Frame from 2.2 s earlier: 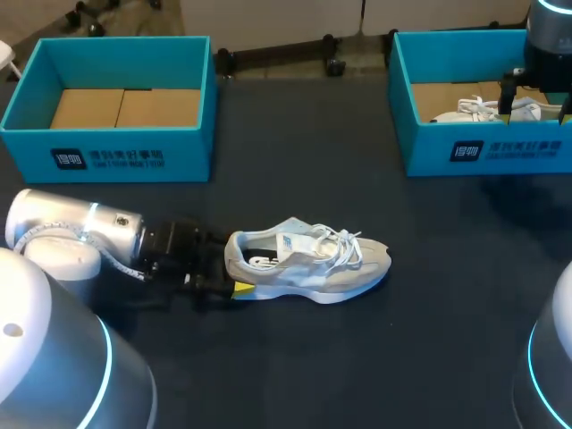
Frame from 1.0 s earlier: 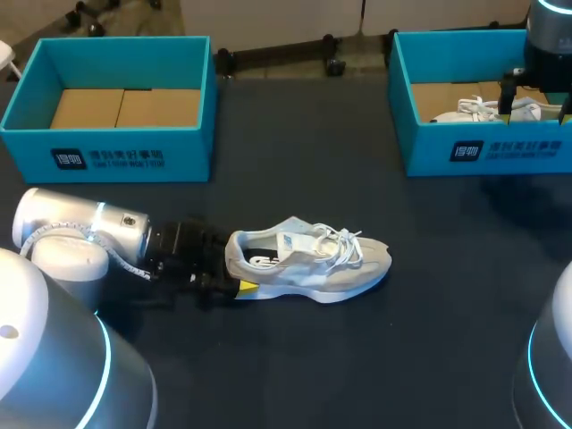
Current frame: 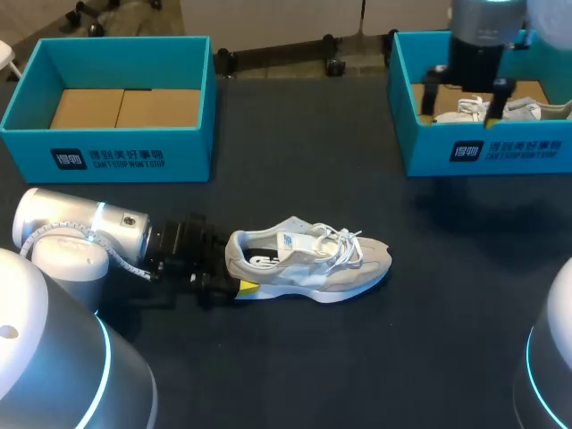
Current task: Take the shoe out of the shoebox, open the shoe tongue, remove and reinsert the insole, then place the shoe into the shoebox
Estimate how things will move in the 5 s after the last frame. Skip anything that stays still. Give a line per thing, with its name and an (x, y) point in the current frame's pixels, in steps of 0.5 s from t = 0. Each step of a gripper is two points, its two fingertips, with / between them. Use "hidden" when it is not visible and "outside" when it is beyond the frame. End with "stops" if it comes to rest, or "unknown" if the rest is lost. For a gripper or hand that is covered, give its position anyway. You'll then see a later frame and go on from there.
robot's right gripper: (430, 125)/(479, 128) (379, 150)/(429, 154) (326, 185)/(378, 189) (286, 221)/(340, 225) (280, 226)/(334, 230) (271, 227)/(323, 230) (267, 239)/(317, 238) (276, 245)/(323, 241) (282, 260)/(327, 251) (296, 258)/(340, 244) (309, 245)/(349, 233)

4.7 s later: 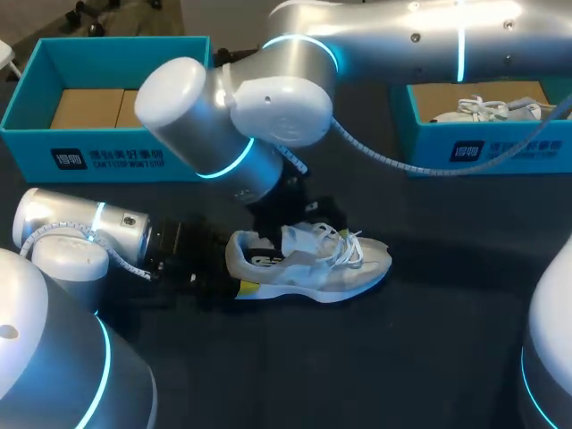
robot's right gripper: (301, 251)/(344, 236) (323, 240)/(348, 233) (352, 233)/(353, 233) (365, 238)/(370, 238) (373, 243)/(395, 241) (379, 250)/(401, 249) (371, 236)/(408, 232) (351, 205)/(391, 198) (313, 187)/(334, 180) (282, 186)/(283, 185) (274, 207)/(274, 207)

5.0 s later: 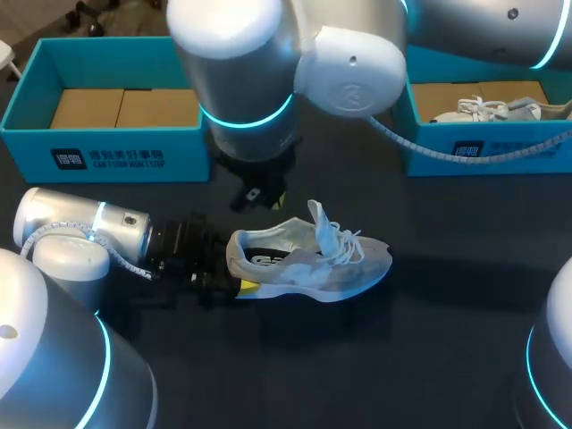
robot's right gripper: (275, 205)/(275, 205) (275, 215)/(275, 215) (276, 214)/(276, 214) (281, 218)/(281, 218) (282, 224)/(282, 224) (282, 235)/(282, 235) (284, 241)/(284, 241) (290, 255)/(290, 255) (291, 253)/(291, 253) (286, 263)/(287, 248) (286, 274)/(286, 261)

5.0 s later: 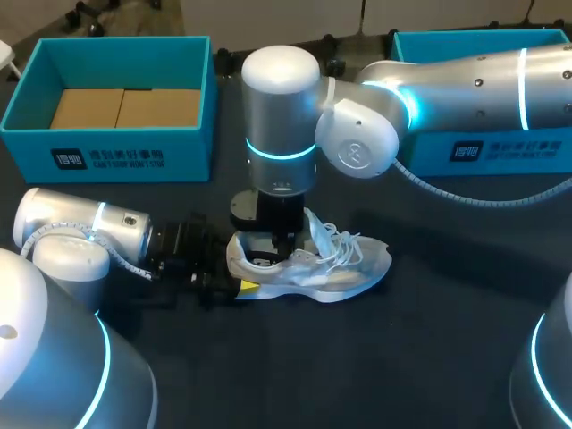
black insole with white logo: (306, 265) (307, 265) (307, 264) (308, 260) (302, 256) (297, 250) (290, 247) (281, 244) (273, 241) stops
robot's right gripper: (286, 274)/(286, 261) (289, 271)/(289, 269) (297, 268)/(297, 267) (302, 253)/(302, 253) (289, 238)/(289, 238) (290, 227)/(290, 227) (283, 223)/(283, 223) (270, 221)/(270, 221) (263, 220)/(263, 215) (262, 220)/(265, 209) (256, 229)/(260, 217)

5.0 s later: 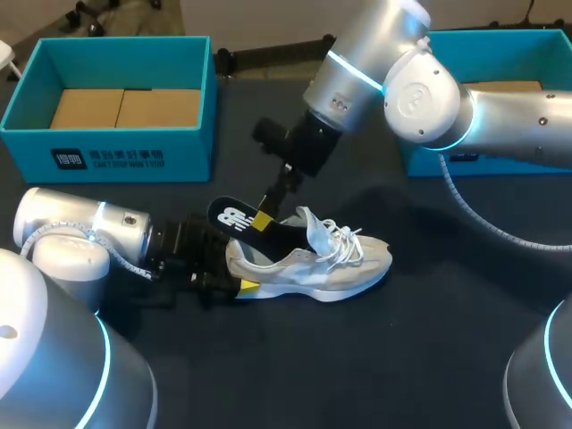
black insole with white logo: (273, 241) (273, 241) (270, 230) (265, 217) (261, 198) (255, 160) (260, 130) (281, 112) (303, 94) (312, 78) (317, 62)
robot's right gripper: (256, 229)/(260, 217) (251, 235)/(254, 227) (251, 230)/(251, 229) (244, 202)/(244, 202) (237, 170)/(238, 169) (237, 126)/(238, 125) (240, 101)/(240, 101) (274, 66)/(274, 65) (293, 62)/(293, 61) (293, 61)/(293, 61) (311, 27)/(311, 27)

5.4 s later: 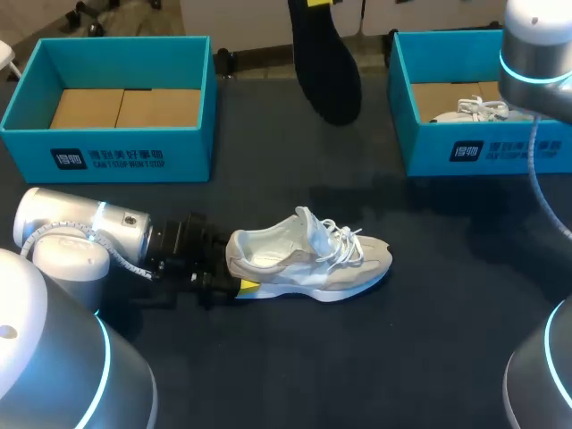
black insole with white logo: (322, 49) (322, 48) (323, 48) (325, 48) (331, 48) (324, 63) (329, 87) (344, 106) (354, 126) (360, 132) (366, 136)
robot's right gripper: outside outside outside outside outside outside (324, 23)/(324, 23) (336, 46)/(337, 47) (348, 69)/(348, 70) (358, 82)/(358, 83) (360, 80)/(360, 81)

